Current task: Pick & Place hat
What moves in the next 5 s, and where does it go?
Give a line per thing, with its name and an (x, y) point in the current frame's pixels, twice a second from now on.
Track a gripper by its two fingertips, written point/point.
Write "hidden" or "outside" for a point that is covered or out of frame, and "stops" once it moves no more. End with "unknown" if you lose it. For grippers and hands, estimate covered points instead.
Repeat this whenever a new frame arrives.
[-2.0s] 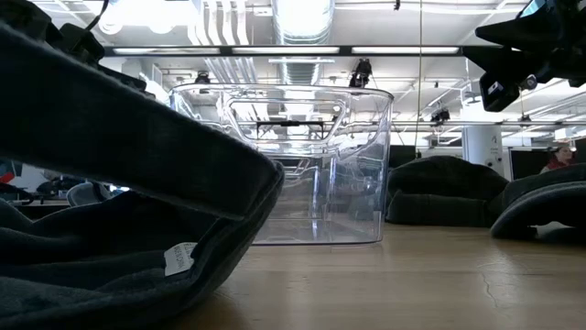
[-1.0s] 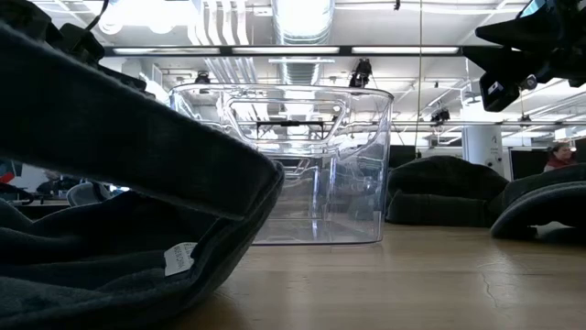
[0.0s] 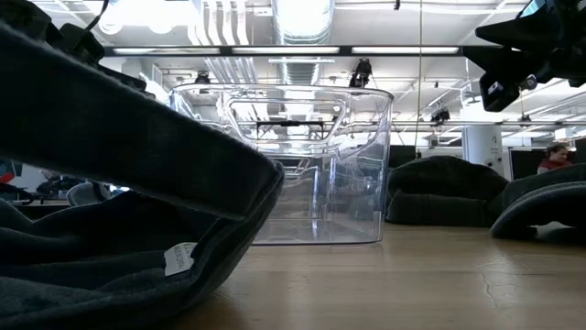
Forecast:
robot's right gripper: (475, 34)/(463, 49) (475, 34)/(463, 49) (474, 36)/(462, 48) (470, 15)/(460, 34) outside (426, 79)/(434, 87) (379, 131)/(393, 139) (376, 177)/(379, 181) (371, 196)/(372, 203) (371, 184)/(374, 196) (382, 197)/(384, 211)

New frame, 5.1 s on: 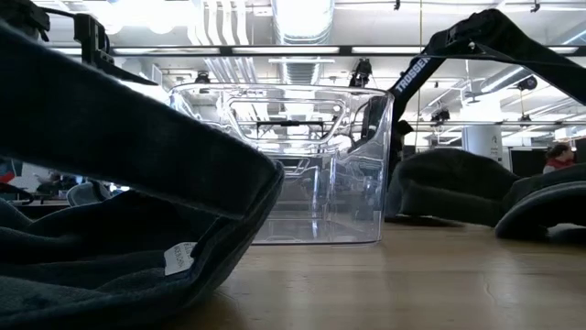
dark baseball cap: (454, 187) (460, 192) (460, 192) (460, 192) (459, 192) (456, 194) (422, 138) (386, 78) (302, 111) (296, 158) (299, 173)
robot's left gripper: (156, 113)/(156, 95) (156, 114)/(156, 97) (156, 115)/(156, 97) (155, 114)/(156, 96) (152, 112)/(152, 93) (152, 112)/(152, 93) (153, 112)/(153, 93) (155, 111)/(155, 93) (155, 99)/(154, 81) (148, 106)/(149, 90) (146, 114)/(148, 99)
robot's right gripper: (381, 195)/(384, 209) (384, 187)/(385, 203) (384, 190)/(388, 204) (420, 148)/(421, 155) (488, 163)/(485, 167) (469, 190)/(467, 192) (444, 177)/(444, 177) (396, 73)/(396, 73) (302, 94)/(302, 94) (302, 156)/(302, 157) (320, 156)/(334, 161)

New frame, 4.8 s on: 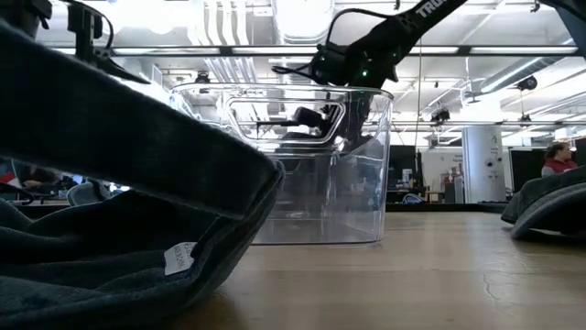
dark baseball cap: (299, 173) (299, 173) (299, 173) (299, 173) (299, 173) (299, 173) (299, 173) (299, 173) (296, 176) (283, 184) (283, 184)
dark baseball cap: (564, 204) (564, 204) (564, 204) (564, 204) (563, 204) (521, 149) (469, 81) (378, 76) (307, 120) (285, 158) (284, 161)
dark cap with white tag: (110, 197) (110, 197) (110, 197) (110, 197) (110, 197) (110, 197) (110, 197) (110, 197) (109, 199) (78, 213) (78, 213)
clear plastic bin: (281, 165) (281, 165) (281, 165) (281, 165) (281, 165) (281, 165) (281, 165) (281, 165) (282, 164) (290, 152) (290, 152)
robot's left gripper: (148, 109)/(149, 93) (146, 116)/(148, 101) (145, 115)/(147, 100) (144, 114)/(146, 98) (144, 113)/(146, 97) (144, 113)/(146, 97) (144, 107)/(146, 91) (146, 103)/(147, 88) (145, 107)/(147, 91) (139, 125)/(143, 110) (138, 123)/(143, 107)
robot's right gripper: (320, 169)/(328, 173) (350, 131)/(367, 136) (519, 105)/(510, 117) outside outside outside (536, 100)/(536, 101) (349, 52)/(350, 53) (292, 116)/(293, 117) (271, 167)/(272, 168) (274, 140)/(283, 147)

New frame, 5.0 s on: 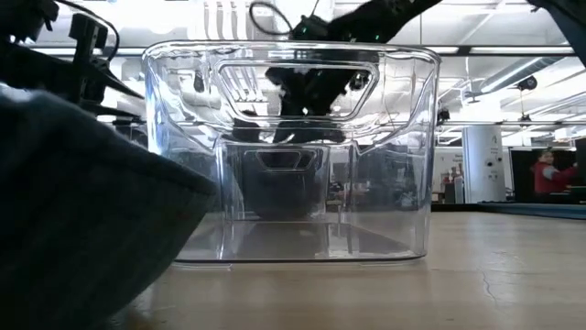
robot's left gripper: (138, 123)/(143, 107) (130, 131)/(135, 123) (156, 160)/(165, 156) (166, 179)/(189, 178) (177, 182)/(199, 180) (172, 189)/(195, 189) (153, 198)/(174, 202) (151, 193)/(152, 193) (171, 70)/(172, 70) outside outside
robot's right gripper: (274, 140)/(283, 147) (304, 93)/(317, 102) (342, 99)/(355, 106) (354, 116)/(367, 120) (354, 115)/(368, 120) (354, 116)/(368, 120) (356, 119)/(371, 123) (363, 128)/(377, 131) (357, 115)/(371, 120) (353, 88)/(370, 98) (380, 63)/(402, 75)

